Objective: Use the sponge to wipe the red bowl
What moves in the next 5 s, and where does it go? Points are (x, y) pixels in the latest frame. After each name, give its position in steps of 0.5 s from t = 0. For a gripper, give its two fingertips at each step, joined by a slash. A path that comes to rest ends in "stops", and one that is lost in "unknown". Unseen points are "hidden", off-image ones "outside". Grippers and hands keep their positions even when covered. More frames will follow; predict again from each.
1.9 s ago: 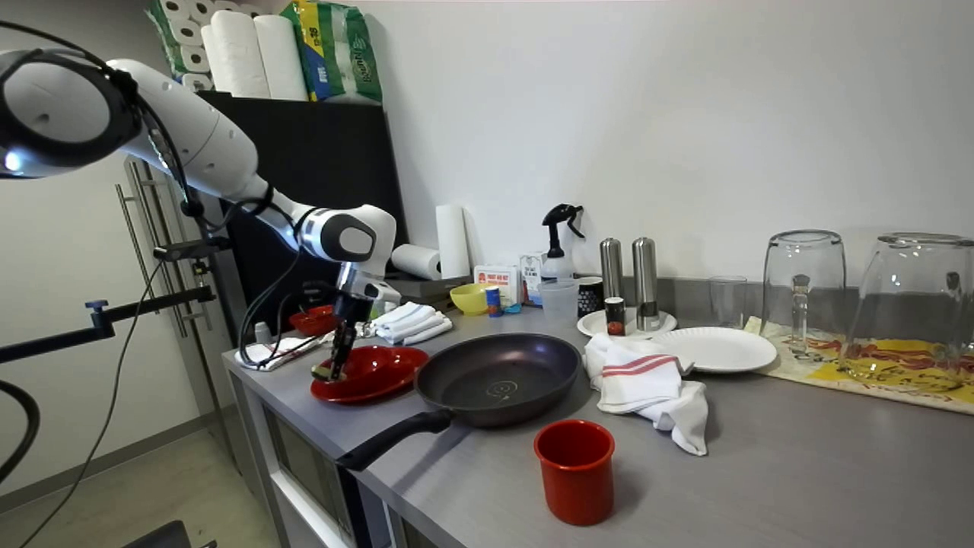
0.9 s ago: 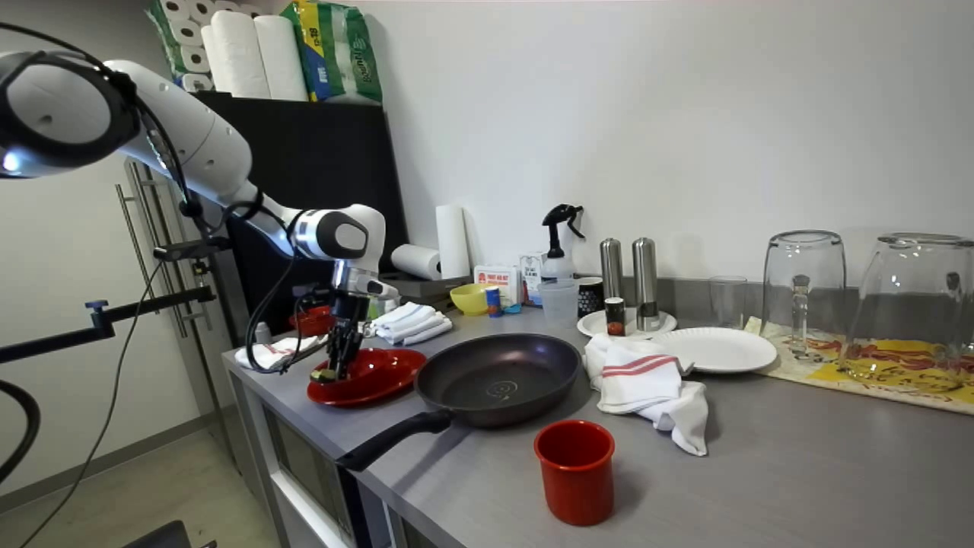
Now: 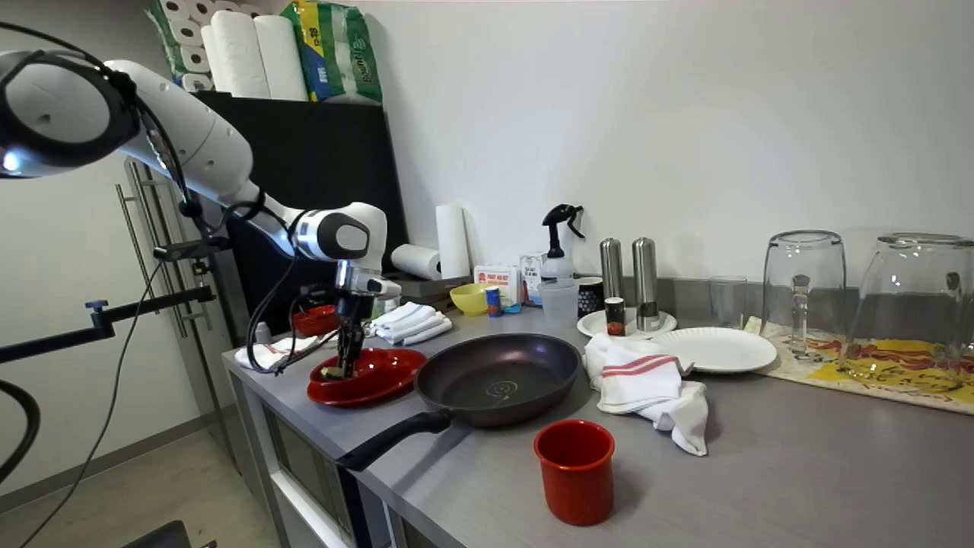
yellow-green sponge: (336, 374) (343, 379) (348, 379) (346, 380) (348, 379) (362, 373) (379, 367) (368, 367) (357, 368) (348, 368) (367, 366)
red bowl: (345, 378) (345, 378) (345, 378) (345, 378) (346, 377) (356, 374) (373, 367) (364, 369) (355, 372) (348, 374) (365, 370)
gripper: (348, 379)/(344, 374) (357, 383)/(353, 377) (359, 389)/(354, 385) (357, 389)/(353, 385) (354, 388)/(356, 383) (370, 377)/(376, 370) (384, 372)/(390, 364) (371, 377)/(379, 369) (349, 379)/(358, 371) (352, 380)/(361, 372) (375, 381)/(382, 374)

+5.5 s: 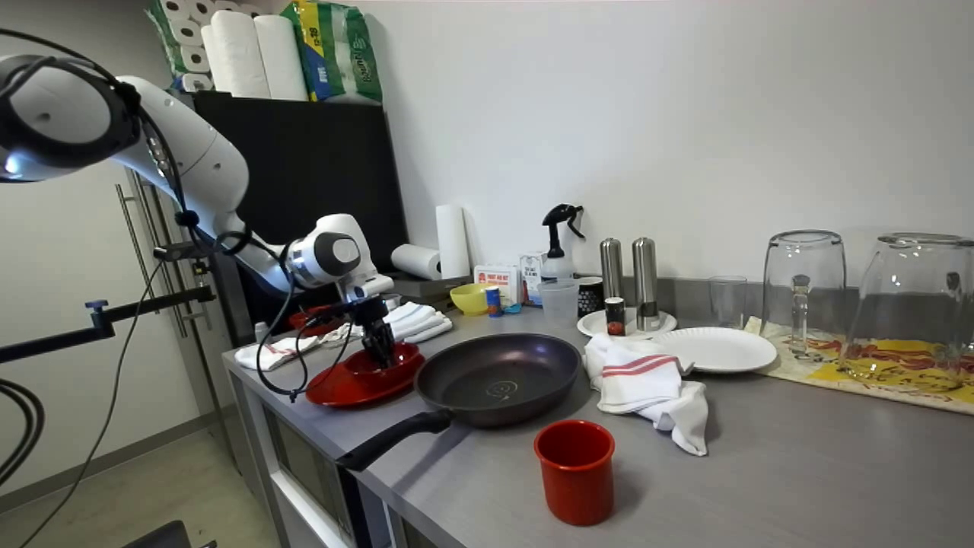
yellow-green sponge: (387, 364) (393, 363) (399, 362) (402, 356) (404, 353) (401, 359) (393, 365) (372, 370) (361, 371) (352, 371) (344, 368)
red bowl: (382, 365) (384, 365) (385, 365) (385, 365) (385, 365) (385, 365) (385, 365) (381, 366) (371, 368) (365, 370) (359, 371)
gripper: (391, 376)/(396, 369) (396, 373)/(401, 367) (405, 366)/(409, 360) (408, 359)/(412, 353) (407, 351)/(411, 344) (405, 363)/(410, 356) (399, 372)/(405, 365) (380, 381)/(386, 374) (368, 385)/(375, 378) (353, 382)/(361, 376) (347, 370)/(354, 364)

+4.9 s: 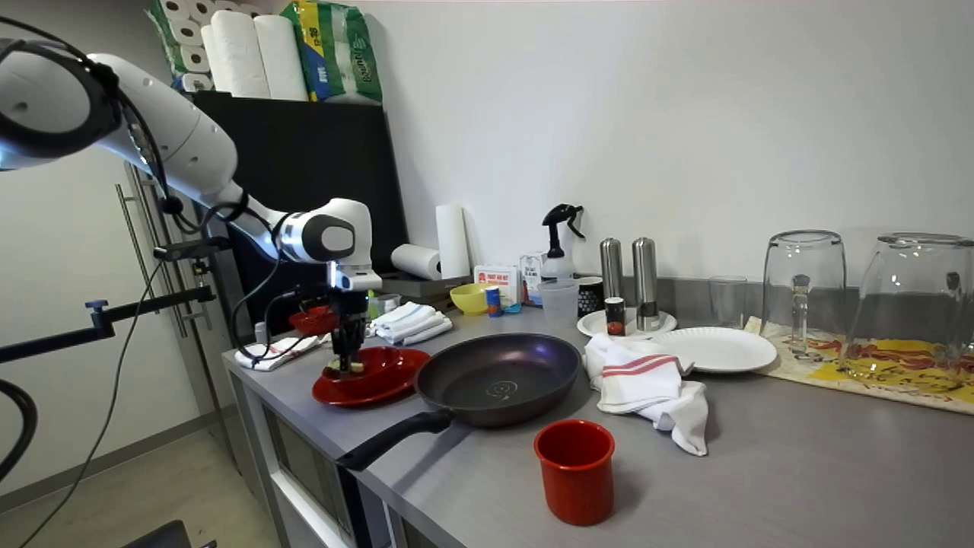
yellow-green sponge: (344, 371) (344, 362) (352, 364) (363, 368) (374, 372) (389, 368) (387, 359) (378, 353) (376, 357) (375, 360) (363, 371)
red bowl: (359, 371) (359, 371) (364, 371) (370, 371) (377, 370) (380, 370) (380, 366) (379, 362) (378, 361) (378, 361) (368, 367)
gripper: (348, 372)/(355, 366) (345, 364)/(353, 358) (348, 373)/(356, 367) (353, 385)/(361, 379) (375, 382)/(383, 376) (395, 374)/(401, 369) (393, 361)/(398, 354) (377, 354)/(382, 346) (378, 355)/(383, 347) (379, 365)/(385, 357) (365, 385)/(372, 380)

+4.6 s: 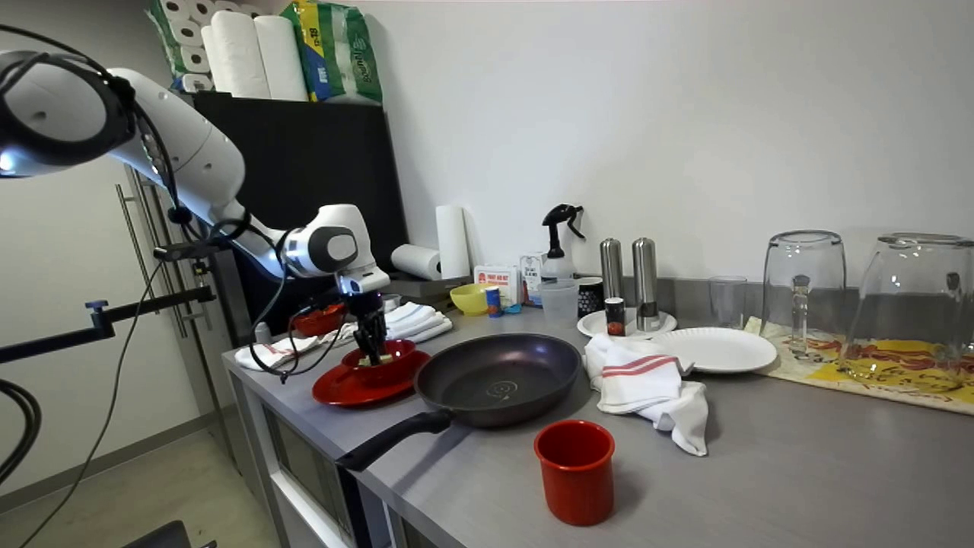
yellow-green sponge: (374, 361) (360, 374) (353, 380) (352, 379) (352, 376) (352, 378) (357, 376) (370, 361) (380, 347) stops
red bowl: (377, 361) (363, 371) (355, 376) (355, 376) (355, 376) (354, 376) (354, 377) (363, 367) stops
gripper: (379, 366)/(385, 358) (362, 387)/(370, 383) (357, 390)/(365, 387) (357, 386)/(364, 385) (357, 378)/(364, 379) (356, 382)/(362, 384) (361, 381)/(368, 377) (374, 366)/(380, 358) (380, 350)/(386, 340) (380, 347)/(386, 336) (384, 361)/(391, 349)

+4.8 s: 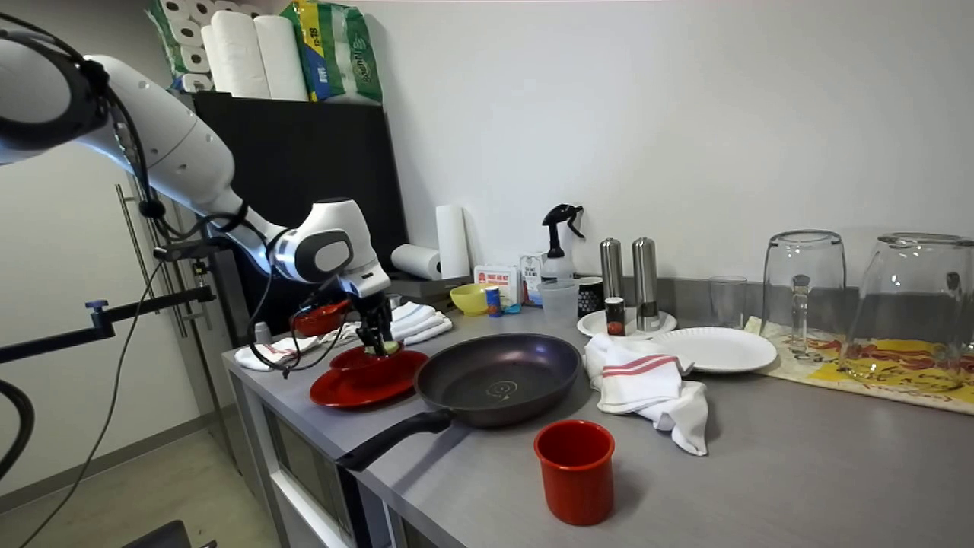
yellow-green sponge: (382, 349) (381, 356) (380, 364) (369, 364) (344, 365) (352, 369) (366, 369) (383, 366) (398, 360) stops
red bowl: (367, 365) (367, 365) (376, 365) (366, 364) (352, 365) (354, 368) (364, 368) (375, 366) (384, 364) stops
gripper: (384, 355)/(390, 343) (384, 364)/(391, 353) (386, 379)/(393, 367) (376, 379)/(384, 367) (343, 374)/(352, 364) (355, 381)/(363, 370) (370, 381)/(377, 371) (391, 374)/(396, 365) (403, 366)/(407, 357) stops

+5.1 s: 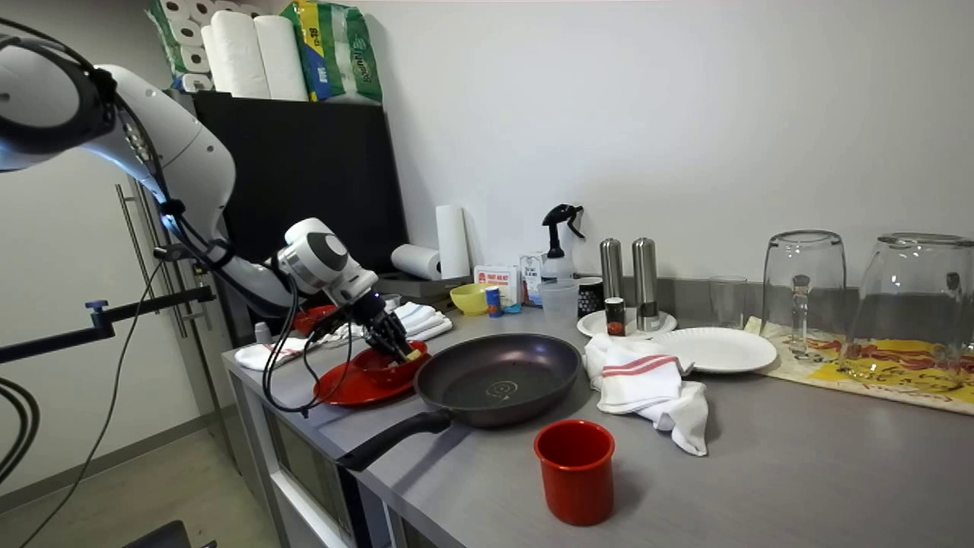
yellow-green sponge: (403, 359) (395, 364) (377, 368) (360, 374) (349, 378) (349, 373) (350, 369) (353, 368) (357, 367) (348, 369) (339, 372)
red bowl: (388, 364) (387, 364) (376, 367) (357, 374) (345, 379) (345, 378) (344, 378) (347, 374) (351, 370) (343, 372) (336, 377)
gripper: (408, 364)/(413, 355) (401, 374)/(408, 366) (385, 383)/(393, 376) (364, 389)/(372, 384) (351, 391)/(360, 386) (349, 382)/(359, 376) (350, 376)/(361, 368) (366, 372)/(376, 362) (369, 376)/(378, 366) (353, 379)/(363, 370) (339, 383)/(350, 374)

